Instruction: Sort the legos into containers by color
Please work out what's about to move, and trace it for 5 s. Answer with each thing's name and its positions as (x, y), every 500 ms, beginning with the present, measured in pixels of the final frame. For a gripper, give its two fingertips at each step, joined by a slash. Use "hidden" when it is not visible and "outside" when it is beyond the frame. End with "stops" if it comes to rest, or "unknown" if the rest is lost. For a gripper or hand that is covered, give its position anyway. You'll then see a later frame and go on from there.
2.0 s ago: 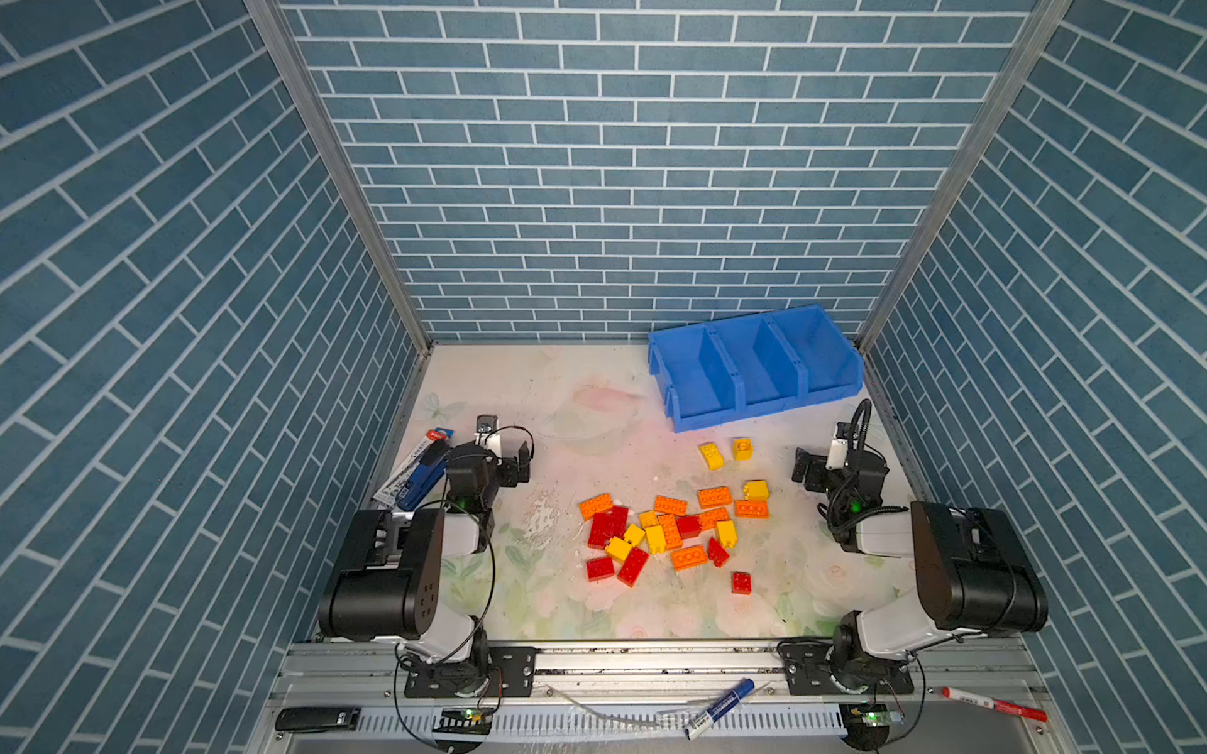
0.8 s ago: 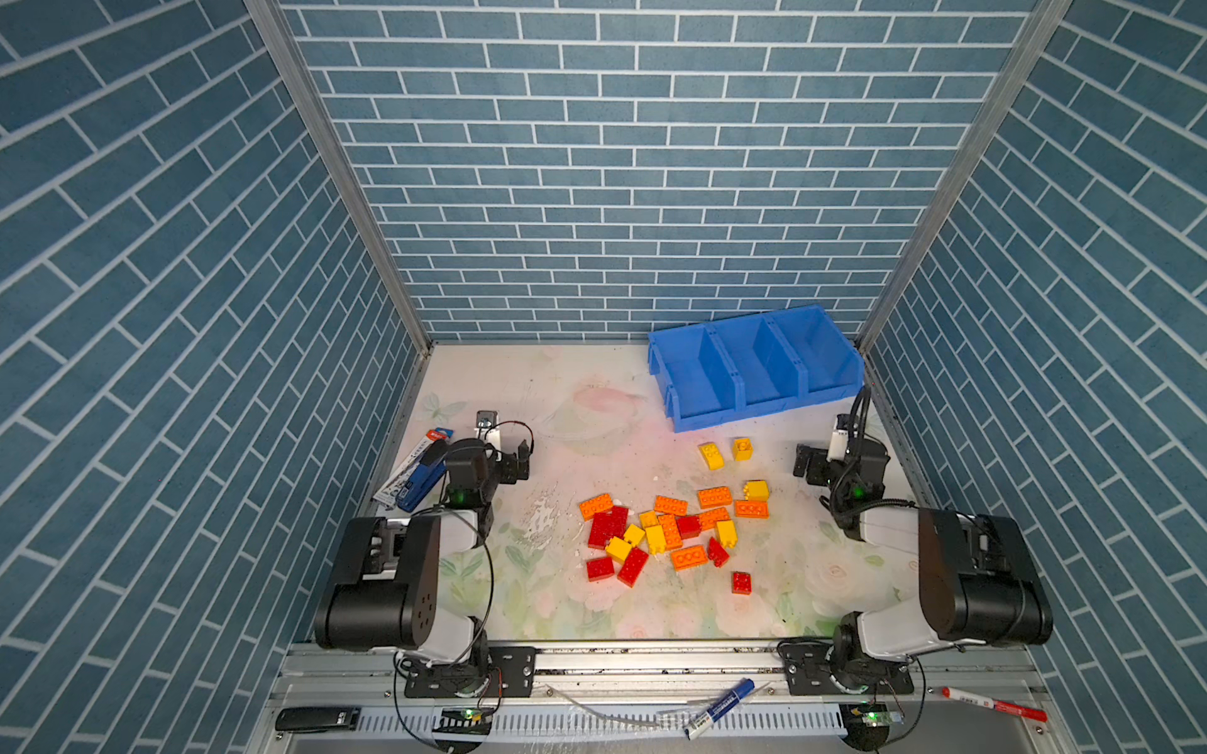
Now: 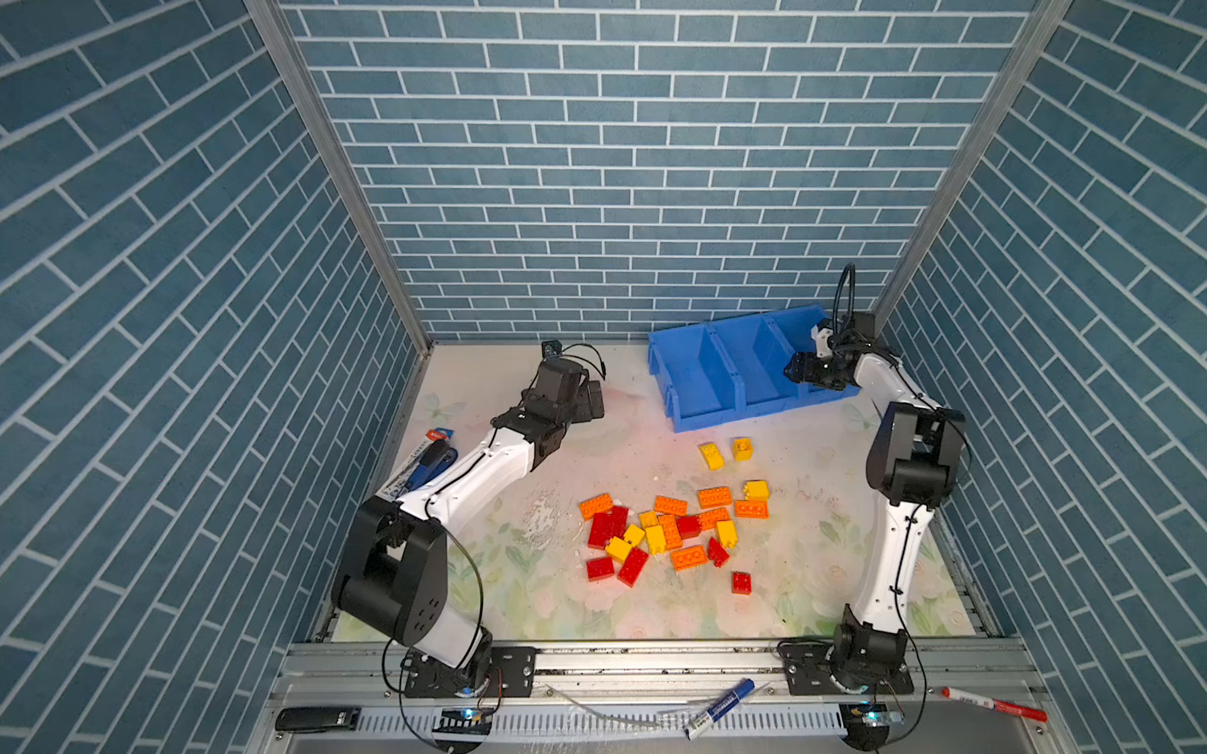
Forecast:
blue three-compartment bin: (754, 366) (732, 364) (709, 379) (687, 395) (666, 410) stops
small yellow brick: (741, 449) (741, 449) (744, 457) (747, 466) (749, 473) (749, 473) hidden hidden hidden hidden hidden
long yellow brick: (711, 454) (711, 454) (714, 463) (716, 472) stops
left gripper: (598, 417)/(598, 388) (602, 424)/(602, 396) (590, 432)/(590, 405) (579, 440)/(579, 415) (570, 447)/(570, 422) (570, 451)/(573, 430) (568, 452)/(573, 438) (565, 447)/(571, 436) (563, 436)/(569, 423) (568, 441)/(568, 415) (579, 484)/(583, 456)
right gripper: (788, 377)/(796, 358) (762, 386)/(764, 371) (737, 406)/(738, 391) (712, 425)/(713, 410) (691, 441)/(691, 426) (713, 456)/(711, 431) (732, 480)/(730, 453) (740, 482)/(738, 463) (740, 463)/(738, 442) (722, 420)/(720, 400) (713, 422)/(711, 394)

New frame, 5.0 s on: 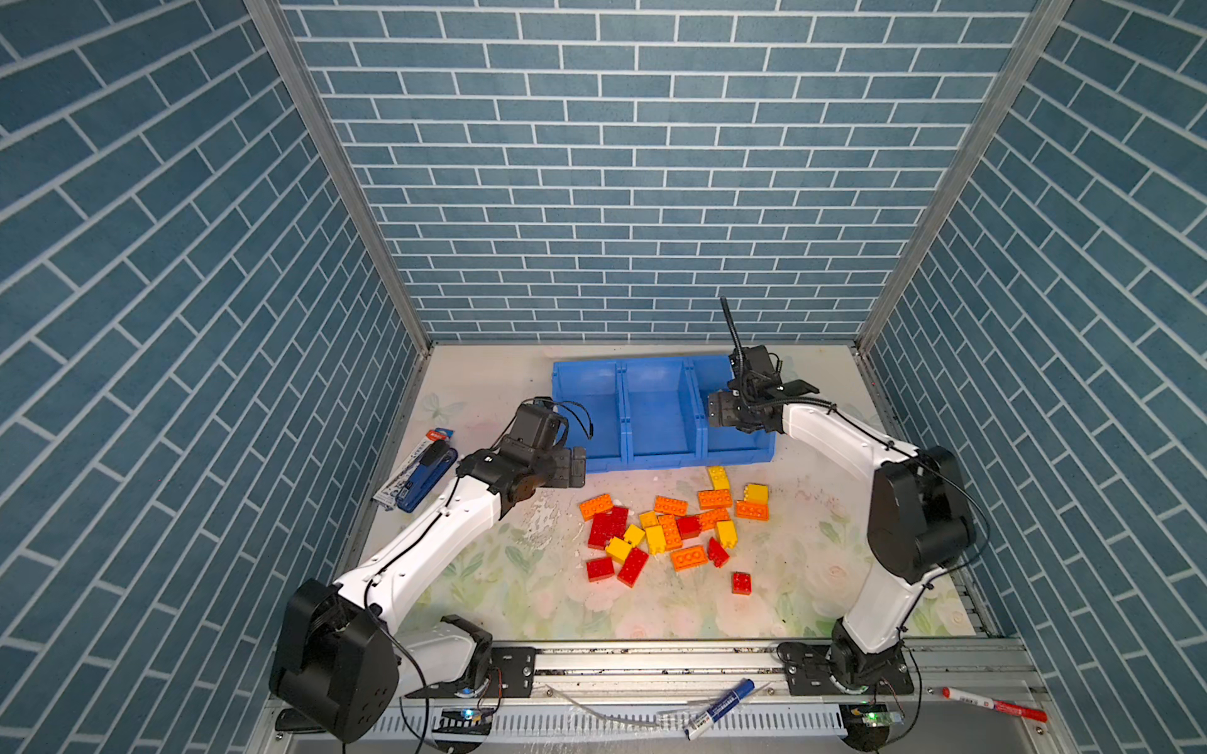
long orange brick: (596, 505) hidden (594, 509) (594, 509) hidden hidden hidden (670, 405) (668, 404) hidden hidden
left gripper: (579, 484)/(583, 456) (600, 518)/(613, 492) (601, 517)/(613, 494) (602, 515)/(608, 495) (609, 513)/(616, 494) (637, 479)/(644, 461) (669, 436)/(675, 419) (682, 410)/(690, 390) (683, 408)/(691, 384) (676, 415)/(683, 387) (667, 419)/(673, 391)
right gripper: (713, 422)/(711, 394) (724, 449)/(724, 420) (724, 445)/(724, 417) (724, 445)/(724, 417) (724, 439)/(726, 411) (730, 440)/(732, 412) (737, 444)/(739, 415) (741, 451)/(743, 420) (738, 460)/(738, 430) (722, 489)/(719, 462) (717, 494)/(714, 470)

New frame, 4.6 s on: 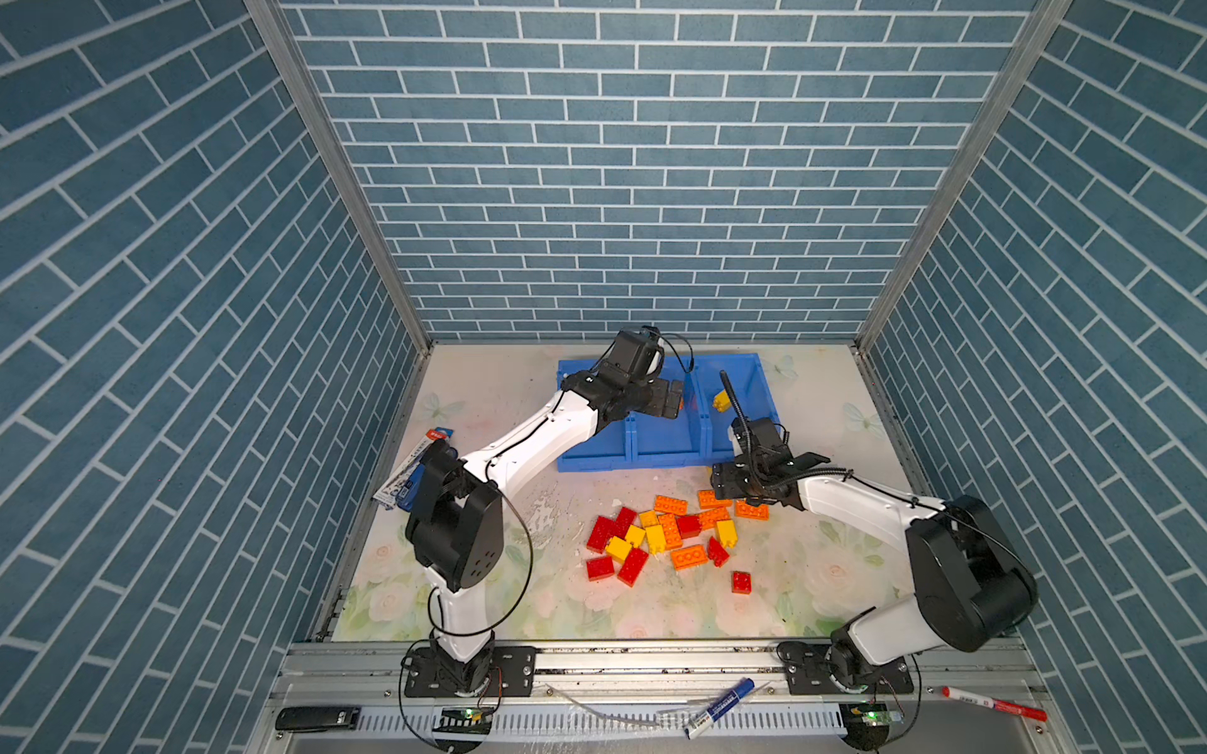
left gripper: (673, 417)/(681, 388) (665, 420)/(671, 392) (657, 423)/(661, 395) (653, 424)/(656, 396) (651, 426)/(654, 398) (632, 447)/(634, 418) (624, 451)/(628, 424) (620, 454)/(624, 427) (615, 464)/(619, 435) (613, 503)/(622, 475) (630, 524)/(645, 498)
right gripper: (719, 496)/(715, 469) (717, 493)/(714, 470) (715, 491)/(713, 471) (715, 490)/(713, 471) (728, 473)/(726, 452) (728, 435)/(726, 417) (719, 420)/(717, 400) (715, 420)/(717, 394) (713, 415)/(720, 390) (720, 427)/(730, 402) (726, 432)/(736, 405)

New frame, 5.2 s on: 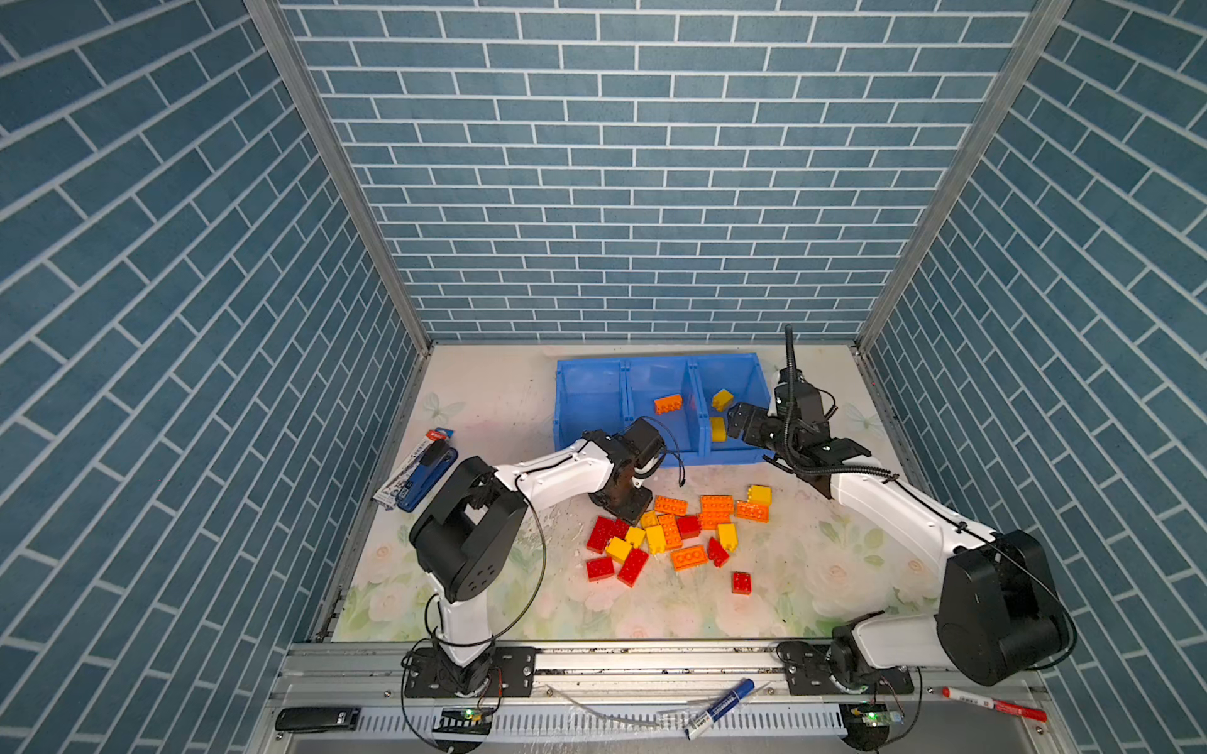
long red brick: (622, 522) (622, 522) (619, 516) (616, 477) (609, 435) (603, 413) stops
left gripper: (630, 524)/(645, 500) (631, 526)/(639, 506) (629, 520)/(633, 503) (627, 484)/(630, 467) (617, 440)/(620, 423) (609, 415)/(615, 398) (620, 401)/(622, 379) (621, 400)/(617, 374) (614, 408)/(608, 379) stops
right gripper: (726, 432)/(736, 405) (728, 430)/(737, 404) (722, 434)/(730, 408) (711, 444)/(713, 415) (715, 438)/(719, 409) (724, 434)/(730, 405) (720, 462)/(722, 434) (708, 493)/(707, 465) (700, 508)/(697, 481) stops

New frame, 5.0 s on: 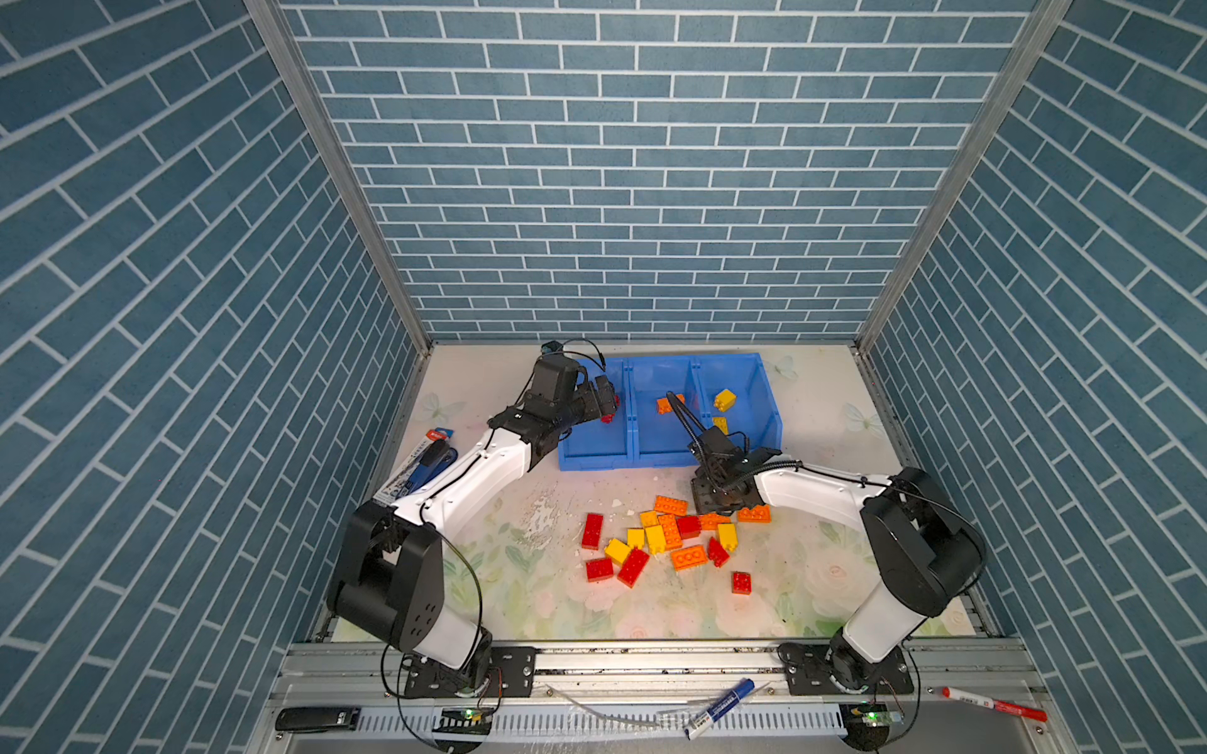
long red brick: (592, 530) (592, 530) (592, 530) (592, 530) (592, 530) (592, 530) (592, 530) (592, 530) hidden hidden (598, 430)
left gripper: (611, 411)/(605, 381) (610, 414)/(604, 384) (605, 417)/(600, 386) (602, 420)/(597, 389) (599, 432)/(595, 403) (598, 489)/(598, 459) (598, 532)/(603, 505) (598, 536)/(605, 516) (610, 490)/(618, 473) (597, 437)/(604, 421) (604, 430)/(615, 410)
right gripper: (703, 511)/(700, 490) (674, 476)/(667, 455) (661, 444)/(655, 423) (658, 431)/(652, 410) (655, 432)/(647, 408) (655, 438)/(646, 411) (663, 445)/(654, 419) (676, 455)/(670, 427) (690, 496)/(678, 471) (705, 544)/(685, 529) (709, 554)/(686, 540)

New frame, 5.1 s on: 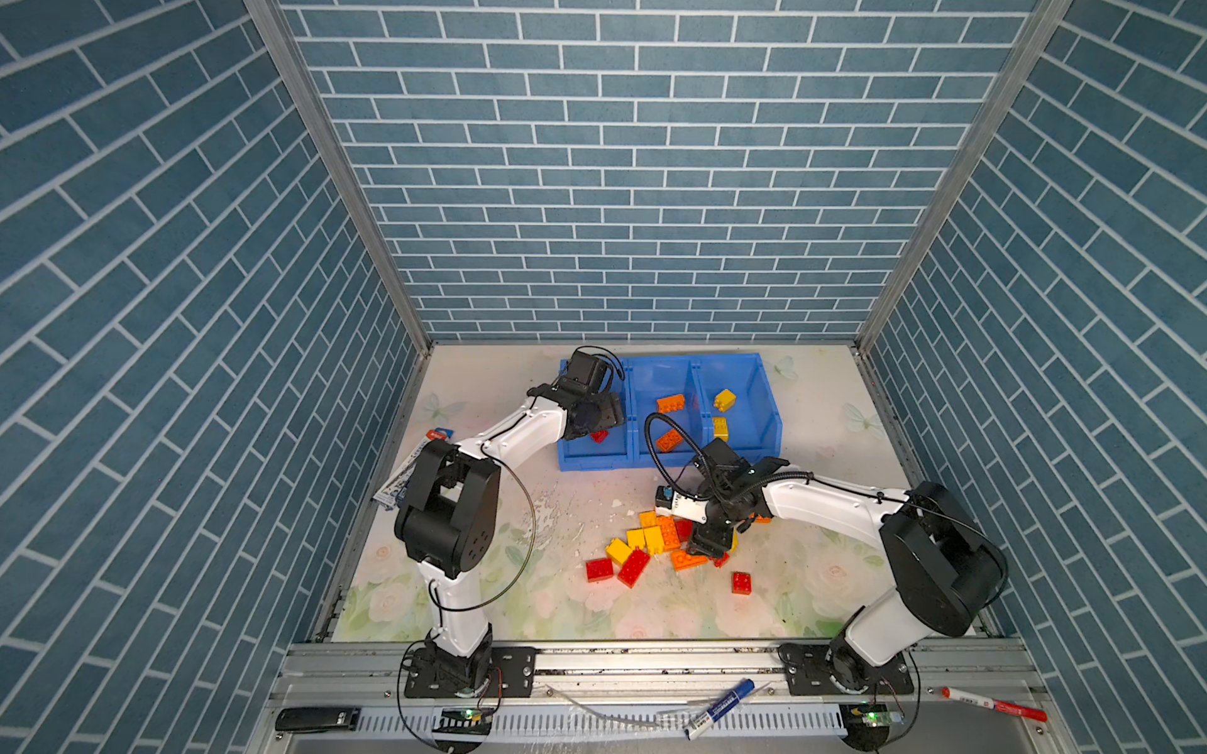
small red brick: (686, 530) (684, 531) (681, 532) (681, 532) (680, 532) (658, 503) (612, 449) stops
left gripper: (605, 430)/(617, 409) (608, 427)/(612, 402) (611, 424)/(607, 394) (611, 424)/(607, 394) (611, 424)/(607, 394) (599, 438)/(594, 409) (567, 480)/(560, 454) (559, 496)/(551, 470) (564, 494)/(557, 467) (570, 489)/(564, 463) (574, 491)/(568, 464)
right gripper: (709, 554)/(686, 541) (705, 549)/(684, 538) (702, 545)/(681, 535) (699, 544)/(681, 534) (697, 543)/(680, 533) (676, 517)/(661, 505) (631, 469)/(616, 454) (629, 485)/(608, 469) (645, 515)/(622, 503) (662, 545)/(638, 538) (666, 550)/(642, 546)

